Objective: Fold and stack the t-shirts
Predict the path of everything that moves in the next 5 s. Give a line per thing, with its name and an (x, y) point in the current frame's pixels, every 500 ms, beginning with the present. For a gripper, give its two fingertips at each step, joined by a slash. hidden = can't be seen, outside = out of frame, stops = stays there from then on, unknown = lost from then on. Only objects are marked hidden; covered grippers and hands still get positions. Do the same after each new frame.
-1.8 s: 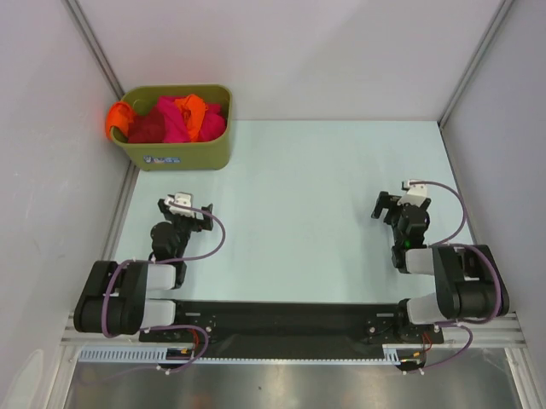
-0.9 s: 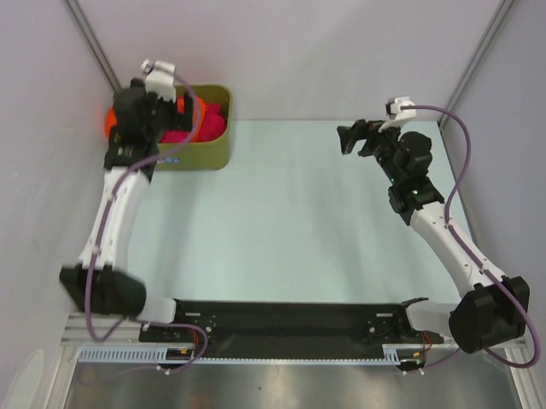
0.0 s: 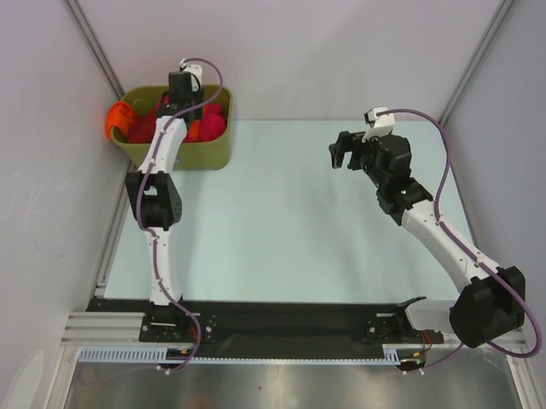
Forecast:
orange t-shirt: (191, 117) (183, 105) (158, 70) (199, 125) (250, 174) (291, 207) (291, 207) (290, 207) (289, 207) (302, 161) (323, 114)
robot's left gripper: (186, 110)/(197, 112) (187, 84)/(187, 84) outside outside (312, 152)/(317, 159) (269, 198)/(276, 209) (242, 234)/(250, 246) (245, 244)/(249, 252) (246, 248)/(246, 248) (218, 130)/(218, 130) (164, 59)/(164, 59)
robot's right gripper: (330, 146)/(358, 142) (332, 148)/(360, 143) (325, 150)/(353, 144) (323, 131)/(353, 126) (376, 148)/(403, 158) (357, 174)/(370, 178) (337, 196)/(354, 200) (340, 213)/(356, 217) (347, 216)/(347, 216) (388, 125)/(388, 125) (455, 64)/(455, 64)

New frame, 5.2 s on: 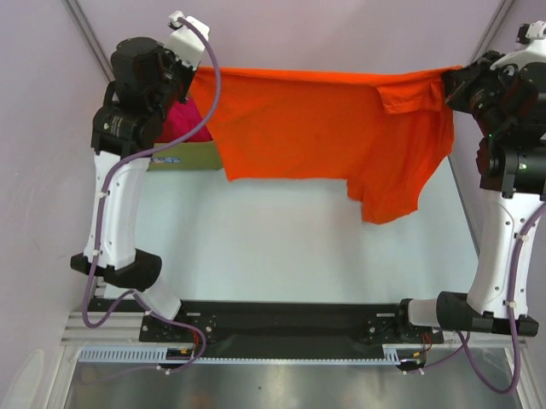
orange t-shirt: (329, 131) (316, 132) (323, 57) (331, 113) (317, 166) (310, 190) (313, 187) (314, 180) stops
robot's left gripper: (179, 67)/(179, 67) (202, 65)/(202, 65) (197, 21)/(197, 21) (221, 134)/(221, 134) (209, 221)/(209, 221) (203, 236)/(203, 236) (212, 206)/(212, 206) (217, 187)/(217, 187) (213, 171)/(222, 180) (211, 189)/(218, 201) (218, 200)/(221, 206)
robot's right gripper: (448, 72)/(448, 72) (420, 51)/(420, 51) (437, 9)/(437, 9) (398, 157)/(398, 157) (379, 237)/(379, 237) (380, 252)/(380, 252) (379, 224)/(379, 224) (380, 199)/(380, 199) (380, 189)/(390, 193) (398, 213)/(407, 219) (397, 220)/(398, 221)

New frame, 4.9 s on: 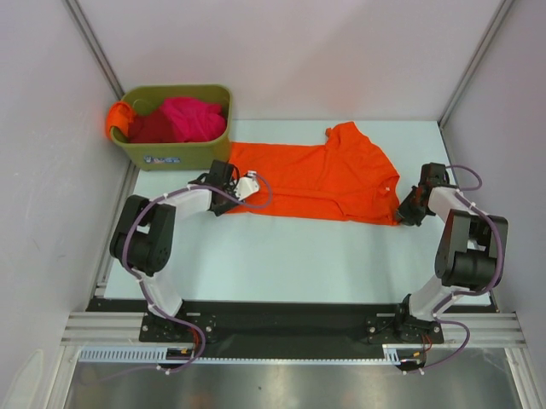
orange t-shirt: (314, 179) (316, 181) (316, 191) (317, 198) (317, 198) (317, 198) (317, 198) (317, 197) (317, 194) stops
robot's left gripper: (216, 198)/(222, 208) (219, 205)/(219, 205) (208, 227)/(208, 227) (209, 216)/(215, 228) (215, 205)/(222, 214) (217, 205)/(225, 214) (223, 218)/(223, 218) (222, 209)/(222, 209) (222, 196)/(222, 196) (221, 192)/(221, 192) (213, 187)/(221, 196)
robot's right gripper: (396, 219)/(399, 221) (407, 224)/(407, 224) (410, 236)/(410, 236) (409, 239)/(420, 248) (396, 204)/(402, 208) (385, 217)/(391, 220) (388, 219)/(388, 219) (393, 211)/(393, 211) (398, 206)/(398, 206) (399, 197)/(399, 197) (412, 210)/(423, 218)

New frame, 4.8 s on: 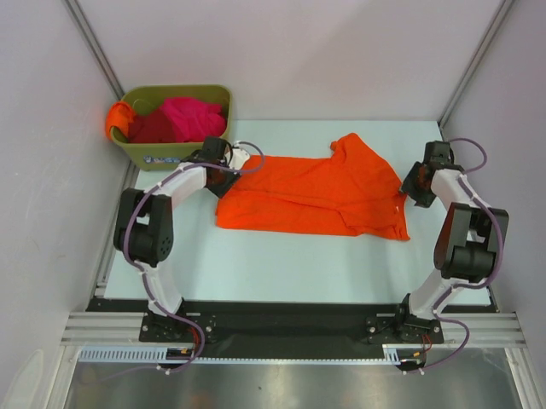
orange t-shirt: (317, 191) (317, 191) (317, 191) (317, 202) (314, 215) (313, 217) stops
robot's left gripper: (213, 184)/(223, 193) (215, 213)/(221, 225) (220, 216)/(220, 216) (215, 227)/(215, 227) (208, 254)/(210, 260) (199, 185)/(212, 194) (206, 182)/(224, 189) (216, 178)/(229, 182) (222, 176)/(231, 180) (215, 190)/(229, 195) (225, 190)/(225, 190)
robot's right gripper: (403, 196)/(416, 204) (409, 234)/(417, 243) (409, 237)/(410, 237) (420, 242)/(420, 242) (427, 254)/(430, 261) (424, 186)/(442, 202) (370, 160)/(381, 162) (358, 174)/(370, 174) (361, 175)/(361, 175) (365, 176)/(365, 176) (366, 180)/(366, 180)

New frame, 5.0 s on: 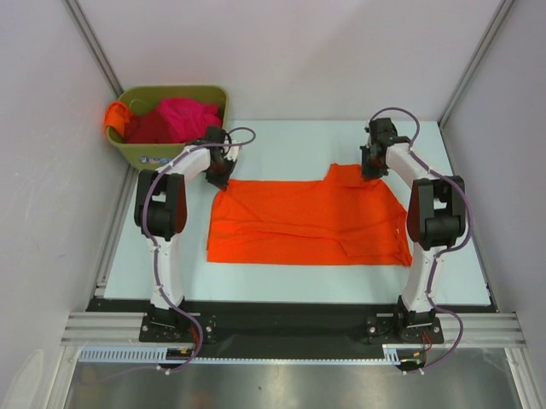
orange t-shirt: (311, 219) (307, 228) (308, 233) (308, 233) (308, 233) (308, 233) (308, 229) stops
robot's left gripper: (225, 190)/(225, 190) (220, 188)/(220, 188) (219, 211)/(224, 217) (218, 187)/(225, 197) (220, 203)/(225, 212) (221, 211)/(225, 221) (219, 200)/(219, 200) (215, 175)/(215, 175) (215, 200)/(215, 200) (213, 208)/(213, 208) (214, 203)/(216, 209)
robot's right gripper: (367, 179)/(367, 179) (377, 199)/(377, 199) (374, 226)/(374, 226) (375, 223)/(375, 223) (376, 222)/(376, 222) (376, 223)/(376, 223) (378, 207)/(378, 207) (380, 167)/(380, 167) (381, 213)/(381, 213) (380, 218)/(380, 218) (381, 213)/(389, 216)

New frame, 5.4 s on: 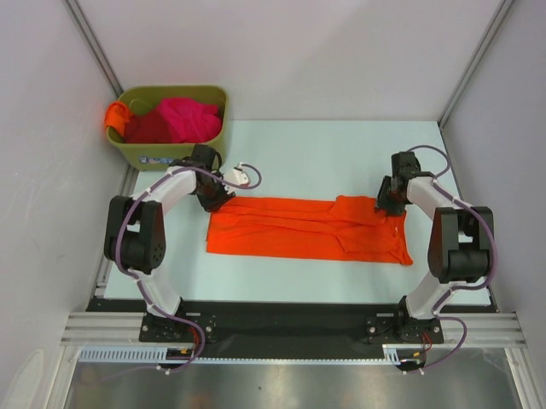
orange t-shirt: (308, 228) (309, 229) (309, 230) (309, 230) (309, 230) (309, 231) (307, 225) (301, 212) (297, 206) stops
robot's left gripper: (214, 204)/(217, 211) (216, 209)/(216, 209) (213, 214)/(213, 214) (209, 211)/(212, 221) (216, 180)/(223, 190) (212, 194)/(220, 203) (216, 221)/(222, 232) (222, 233)/(229, 249) (221, 228)/(231, 248) (222, 231)/(232, 253) (219, 232)/(230, 254)
robot's right gripper: (377, 211)/(386, 214) (386, 216)/(386, 216) (387, 223)/(387, 223) (383, 225)/(395, 230) (408, 229)/(421, 240) (401, 250)/(403, 253) (398, 215)/(400, 216) (364, 149)/(365, 149) (340, 136)/(349, 140) (352, 122)/(367, 129) (356, 146)/(363, 152)

